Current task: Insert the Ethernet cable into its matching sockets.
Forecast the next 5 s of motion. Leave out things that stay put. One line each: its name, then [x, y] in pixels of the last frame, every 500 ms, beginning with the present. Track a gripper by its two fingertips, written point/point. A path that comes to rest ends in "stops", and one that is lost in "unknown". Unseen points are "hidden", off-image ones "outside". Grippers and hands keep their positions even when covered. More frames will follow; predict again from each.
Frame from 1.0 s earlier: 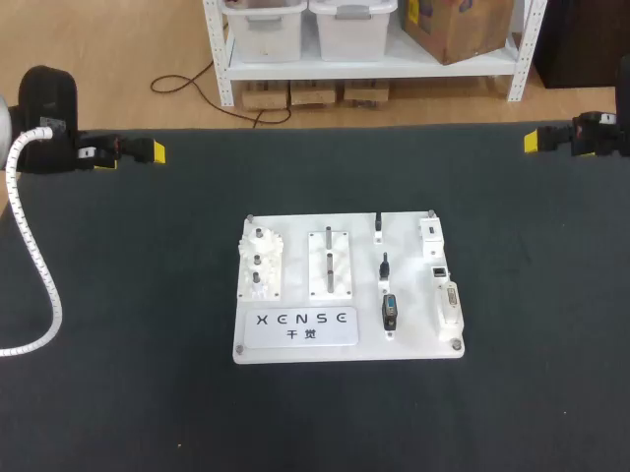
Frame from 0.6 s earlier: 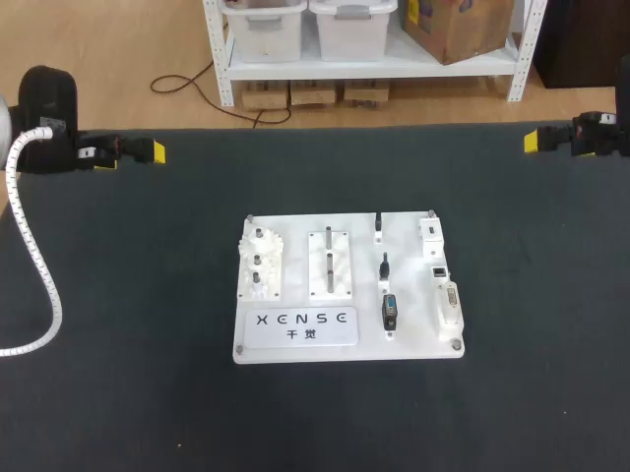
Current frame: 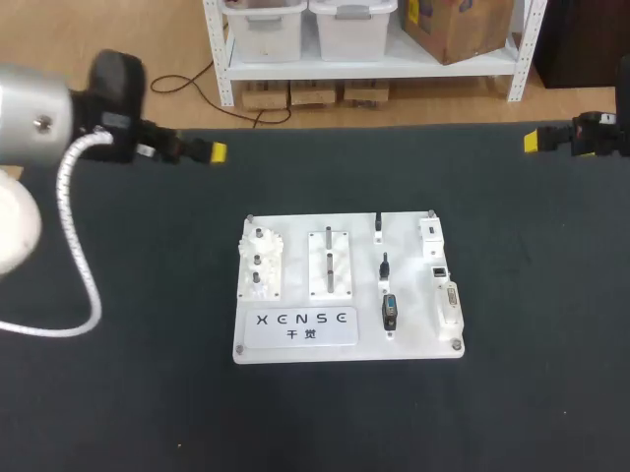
black Ethernet plug: [385, 268] [385, 268] [385, 268] [385, 268] [385, 268] [385, 268] [385, 268] [385, 268] [385, 268] [385, 268] [398, 257]
robot's left gripper: [180, 148]/[222, 162] [265, 176]/[289, 213] [295, 212]/[297, 261] [290, 228]/[294, 277] stops
robot's right gripper: [524, 156]/[568, 160] [524, 156]/[568, 160] [524, 156]/[568, 160] [524, 156]/[568, 160] [524, 156]/[567, 160] [437, 193]/[484, 198] [373, 254]/[428, 256] [357, 277]/[414, 274] [357, 278]/[414, 273] [378, 276]/[393, 275] [382, 268]/[390, 268]

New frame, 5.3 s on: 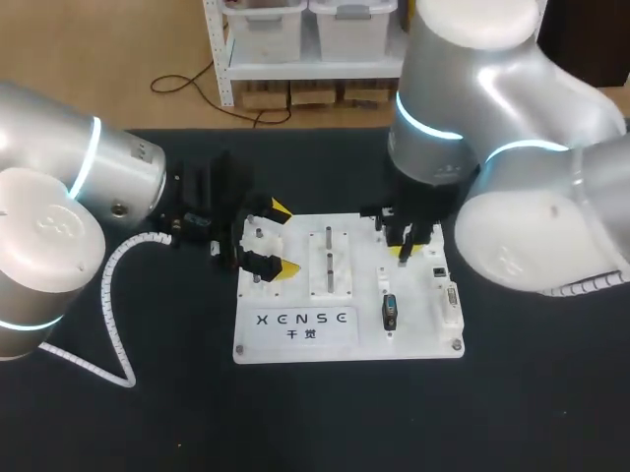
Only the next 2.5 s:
black Ethernet plug: [406, 250] [434, 250] [443, 253] [444, 256] stops
robot's right gripper: [399, 260]/[407, 259] [431, 261]/[440, 261] [435, 263]/[444, 263] [436, 265]/[444, 264] [437, 267]/[445, 267] [436, 270]/[445, 270]

